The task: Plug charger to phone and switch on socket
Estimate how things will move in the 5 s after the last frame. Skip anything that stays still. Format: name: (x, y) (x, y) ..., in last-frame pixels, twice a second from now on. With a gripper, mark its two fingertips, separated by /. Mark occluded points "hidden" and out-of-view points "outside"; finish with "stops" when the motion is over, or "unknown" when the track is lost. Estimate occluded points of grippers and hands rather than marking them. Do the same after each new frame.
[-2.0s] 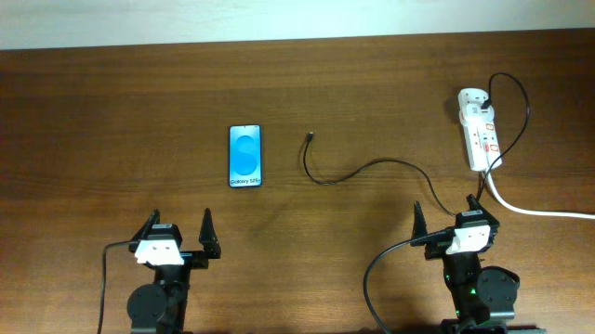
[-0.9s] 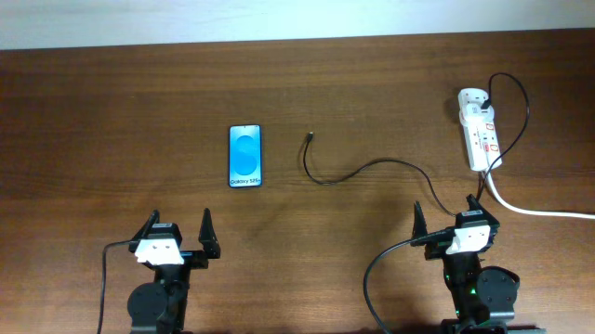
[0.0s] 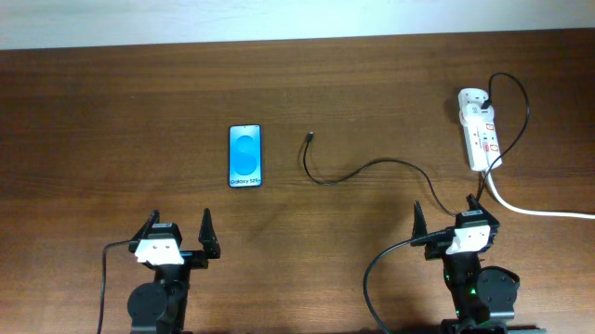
blue-screen Galaxy smartphone: (245, 156) (245, 156) (245, 156) (245, 156) (245, 156) (245, 156) (245, 156) (245, 157) (248, 128) (289, 126) (247, 117)
robot's left gripper: (158, 214)/(205, 211) (157, 214)/(205, 211) (158, 210)/(207, 208) (176, 113)/(226, 118) (246, 153)/(284, 151) (221, 149)/(260, 144) (229, 156)/(264, 152) (230, 157)/(261, 154) (233, 127)/(265, 123) (281, 138)/(302, 112) (235, 132)/(248, 101)
robot's right gripper: (418, 203)/(467, 196) (418, 203)/(467, 196) (418, 203)/(467, 196) (418, 203)/(467, 196) (418, 203)/(467, 196) (418, 203)/(467, 196) (418, 203)/(467, 196) (418, 203)/(467, 196) (418, 203)/(467, 196) (419, 198)/(471, 191) (417, 159)/(462, 155)

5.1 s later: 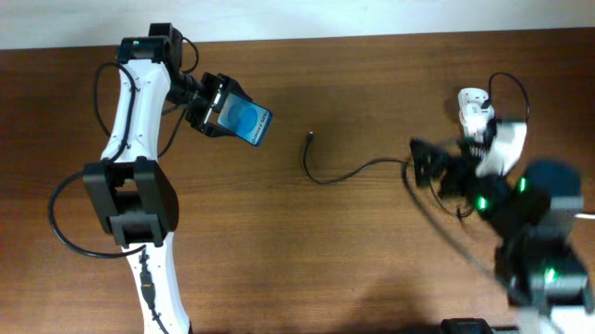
blue-screen Galaxy smartphone: (238, 115) (237, 116) (227, 115) (218, 114) (220, 116) (230, 124) (240, 126) (250, 128) stops
robot's left gripper: (236, 132)/(249, 101) (234, 133)/(248, 102) (216, 131)/(228, 100) (216, 132)/(228, 100) (216, 132)/(228, 101) (221, 131)/(239, 105) (237, 134)/(257, 113) (242, 135)/(263, 112) stops
robot's right gripper: (413, 135)/(456, 134) (365, 93)/(390, 105) (310, 136)/(319, 143) (295, 141)/(305, 147) (305, 142)/(305, 142) (340, 129)/(340, 129) (325, 178)/(325, 177) (317, 169)/(317, 169) (324, 163)/(324, 163) (321, 152)/(348, 153) (339, 152)/(343, 152)

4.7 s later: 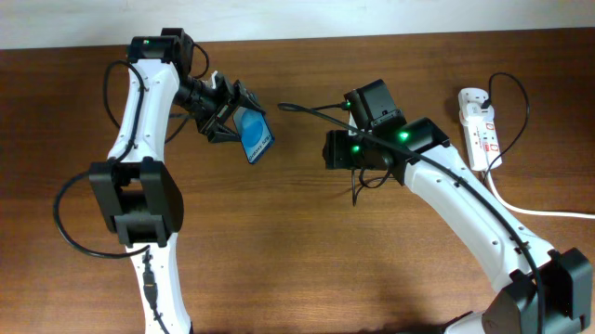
blue-screen Galaxy smartphone: (250, 129) (250, 129) (251, 127) (251, 127) (251, 128) (251, 128) (251, 128) (256, 130) (262, 132) stops
black charger cable: (427, 167) (426, 166) (427, 167) (427, 166) (427, 165) (427, 164) (427, 164) (421, 168) (414, 172) stops
robot's left gripper: (243, 137)/(263, 112) (243, 137)/(263, 112) (243, 135)/(263, 110) (243, 135)/(264, 110) (243, 135)/(264, 110) (243, 135)/(264, 110) (243, 135)/(264, 110) (243, 135)/(263, 110) (252, 137)/(275, 116) (256, 137)/(280, 116) (257, 137)/(280, 116)
robot's right gripper: (325, 153)/(352, 153) (327, 154)/(327, 154) (328, 164)/(328, 164) (353, 172)/(372, 168) (346, 152)/(364, 154) (329, 147)/(341, 150) (318, 144)/(325, 148) (335, 147)/(335, 147) (291, 183)/(292, 183) (282, 176)/(282, 176) (281, 174)/(281, 174)

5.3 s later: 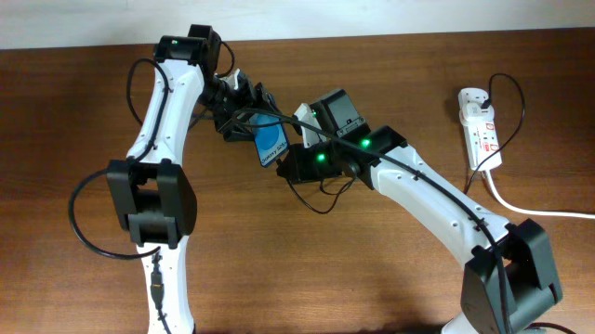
blue-screen Galaxy smartphone: (267, 133) (268, 133) (268, 131) (270, 129) (270, 127) (270, 125) (272, 127) (275, 132) (275, 138) (275, 147) (280, 150)
robot's left gripper: (257, 137)/(280, 116) (257, 137)/(280, 116) (258, 136)/(281, 115) (259, 134)/(282, 113) (258, 132)/(281, 111) (259, 130)/(282, 110) (266, 134)/(289, 114) (260, 133)/(285, 115) (259, 134)/(291, 129) (263, 150)/(294, 143) (267, 151)/(297, 143)
robot's right gripper: (280, 172)/(280, 172) (281, 173)/(281, 173) (280, 172)/(280, 172) (283, 169)/(283, 169) (282, 166)/(282, 166) (280, 163)/(280, 163) (283, 159)/(293, 159) (307, 131)/(328, 136) (328, 129)/(350, 134) (340, 129)/(362, 136) (340, 130)/(362, 137)

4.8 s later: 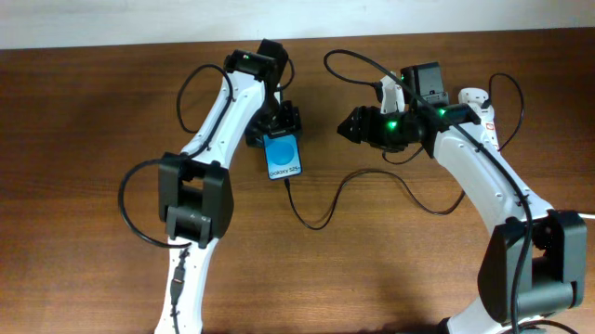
blue-screen Galaxy smartphone: (281, 148) (279, 155) (232, 144) (207, 138) (222, 140) (242, 142) (248, 143) (247, 144) (253, 143) stops
robot's left gripper: (266, 146)/(297, 138) (265, 153)/(295, 146) (225, 144)/(249, 125) (197, 146)/(219, 124) (213, 149)/(237, 128) (237, 150)/(262, 131) (238, 150)/(263, 131) (238, 151)/(263, 132) (243, 149)/(269, 132) stops
robot's right gripper: (340, 129)/(362, 136) (340, 131)/(362, 138) (287, 186)/(305, 185) (276, 201)/(287, 200) (272, 198)/(273, 198) (265, 184)/(265, 184) (266, 185)/(266, 185) (268, 186)/(268, 186) (268, 186)/(268, 186) (273, 184)/(273, 184) (275, 185)/(275, 185)

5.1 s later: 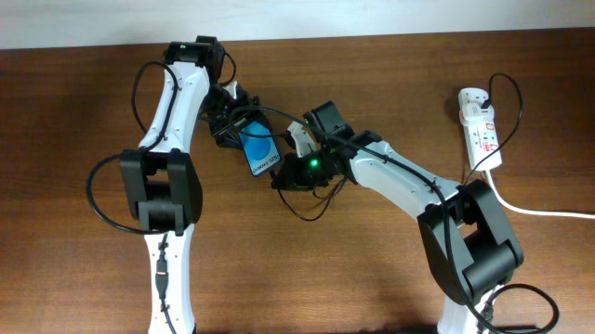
robot's right gripper: (275, 185)/(275, 185) (275, 185)/(275, 185) (275, 185)/(275, 185) (276, 184)/(276, 184) (278, 180)/(278, 180) (276, 178)/(276, 178) (275, 177)/(275, 177) (277, 164)/(294, 165) (311, 151)/(336, 159) stops

